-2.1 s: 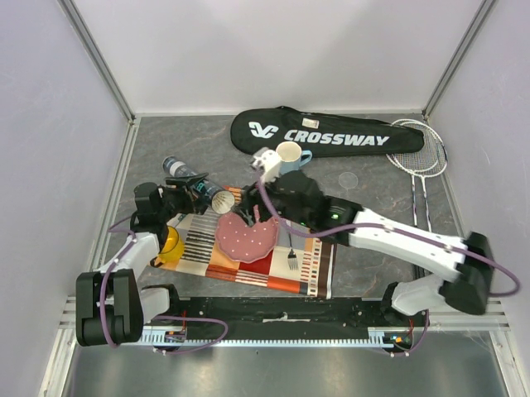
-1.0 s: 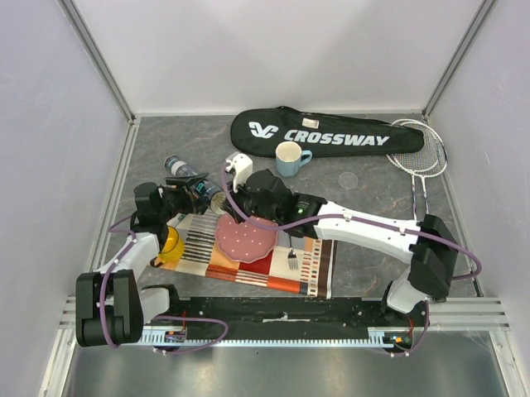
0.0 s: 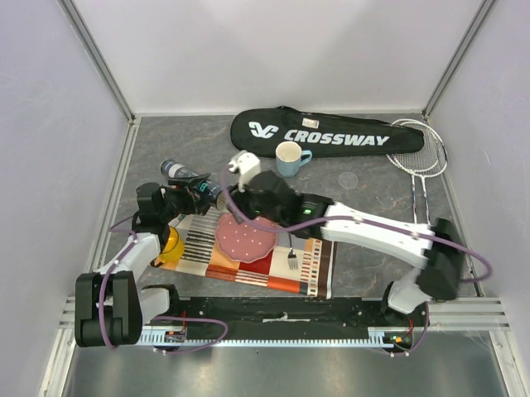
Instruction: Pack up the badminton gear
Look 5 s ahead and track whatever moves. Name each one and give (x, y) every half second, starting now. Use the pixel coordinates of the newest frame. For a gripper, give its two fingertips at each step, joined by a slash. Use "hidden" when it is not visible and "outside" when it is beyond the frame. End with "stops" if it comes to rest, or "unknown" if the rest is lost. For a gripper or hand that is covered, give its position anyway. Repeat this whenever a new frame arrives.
clear round tube lid: (348, 179) hidden (348, 179) (348, 179) hidden hidden (230, 198) stops
robot's right gripper: (228, 205)/(242, 194) (322, 173)/(346, 174) (334, 179)/(343, 178) (339, 179)/(342, 179) (335, 184)/(335, 184) (245, 193)/(245, 193) (225, 206)/(225, 206) (223, 204)/(223, 204) stops

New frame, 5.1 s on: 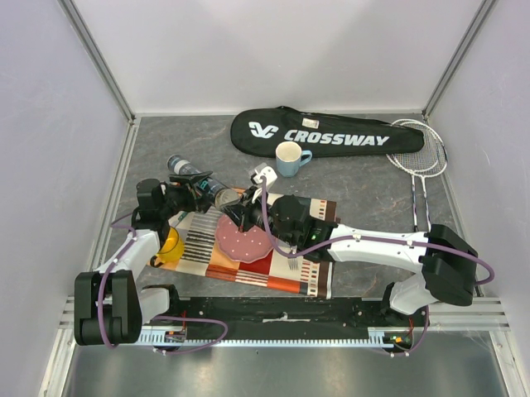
robot's right gripper: (221, 206)/(221, 206) (221, 206)/(221, 206) (220, 206)/(220, 206) (218, 204)/(218, 204) (215, 201)/(215, 201) (218, 196)/(218, 196) (213, 192)/(213, 192) (219, 193)/(219, 193) (225, 200)/(225, 200) (230, 203)/(230, 203) (225, 200)/(225, 200)

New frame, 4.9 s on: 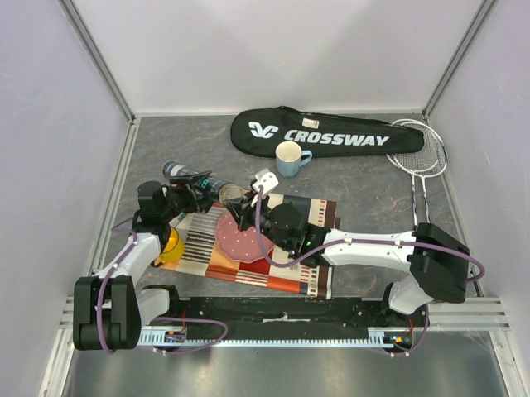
dark shuttlecock tube: (200, 183) (200, 183) (202, 183) (202, 183) (200, 183) (196, 183) (192, 182) stops
clear round tube lid: (231, 195) (232, 195) (229, 196) (228, 196) (224, 195) (217, 195) (215, 192) (215, 190) (222, 189) (220, 190) (215, 193)
robot's left gripper: (218, 190)/(211, 173) (218, 190)/(211, 173) (219, 190)/(212, 174) (219, 190)/(212, 174) (218, 188)/(210, 172) (213, 189)/(204, 173) (210, 188)/(201, 172) stops
robot's right gripper: (225, 200)/(225, 200) (223, 198)/(223, 198) (221, 200)/(221, 200) (219, 200)/(219, 200) (215, 198)/(215, 198) (206, 198)/(206, 198) (206, 195)/(206, 195) (204, 192)/(208, 190) (213, 188)/(221, 181) (219, 198)/(225, 192) (211, 194)/(211, 194)

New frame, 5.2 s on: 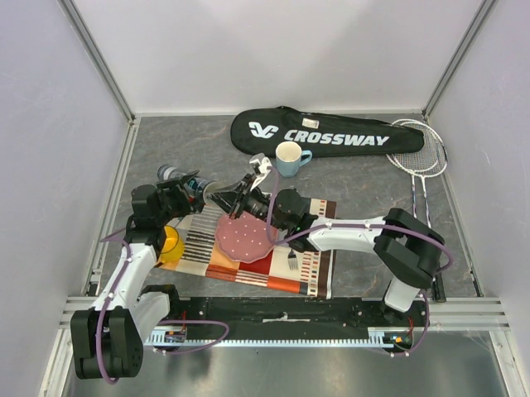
robot's right gripper: (207, 193)/(207, 193) (200, 191)/(200, 191) (204, 198)/(207, 194) (225, 198)/(236, 187) (226, 209)/(236, 197) (232, 203)/(241, 195) (228, 200)/(228, 200) (207, 204)/(207, 204) (221, 192)/(221, 192) (208, 204)/(208, 204) (228, 192)/(228, 192)

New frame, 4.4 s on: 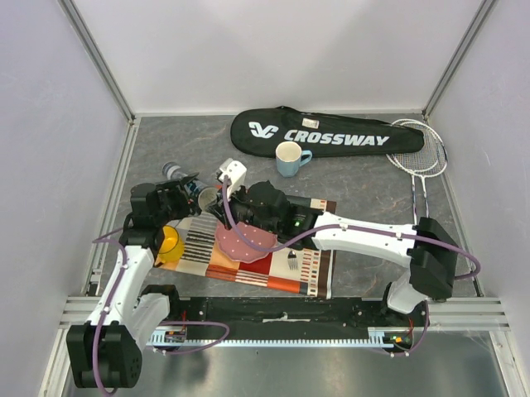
dark shuttlecock tube: (190, 184) (194, 185) (193, 185) (183, 164) (171, 149) (157, 166) (156, 168) (154, 170) stops
clear round tube lid: (210, 198) (212, 200) (212, 200) (201, 197) (185, 196) (152, 202) hidden (146, 219) (145, 219) hidden hidden
robot's left gripper: (207, 191)/(199, 175) (212, 192)/(204, 175) (209, 192)/(201, 176) (201, 187)/(200, 169) (172, 163)/(187, 153) (140, 174)/(158, 175) (142, 183)/(158, 187) (140, 190)/(156, 192) (133, 168)/(157, 164) (226, 154)/(244, 152) (243, 155)/(259, 156)
robot's right gripper: (207, 206)/(207, 206) (228, 191)/(228, 191) (215, 205)/(215, 205) (240, 192)/(242, 190) (291, 204)/(292, 203) (306, 212)/(307, 211) (315, 208)/(315, 208) (311, 205)/(311, 205) (292, 168)/(316, 162) (350, 139)/(361, 156) (349, 137)/(352, 146)

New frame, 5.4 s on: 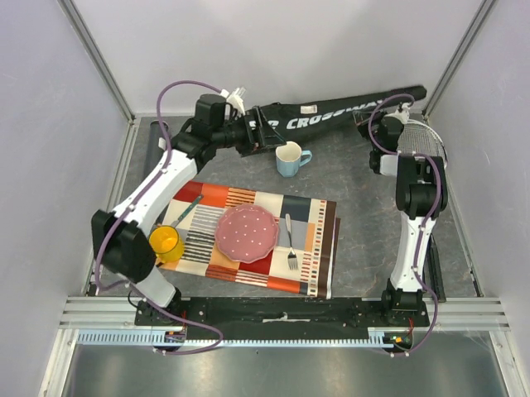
black Crossway racket bag: (321, 118) (397, 76) (432, 103) (437, 119) (416, 147) (403, 174) (392, 198) (384, 212) stops
robot's left gripper: (271, 148)/(285, 143) (324, 149)/(340, 144) (352, 156)/(367, 160) (363, 133)/(379, 152) (380, 147)/(380, 147) (364, 158)/(364, 158) (364, 171)/(364, 171) (355, 180)/(357, 202) (364, 183)/(367, 196) (349, 209)/(352, 220) (353, 198)/(359, 205)
robot's right gripper: (356, 113)/(356, 113) (413, 67)/(413, 67) (423, 97)/(423, 97) (426, 117)/(426, 117) (413, 132)/(429, 143) (429, 155)/(464, 172) (403, 171)/(433, 186) (391, 171)/(420, 184) (379, 183)/(401, 188) (377, 186)/(391, 187) (406, 157)/(406, 157)

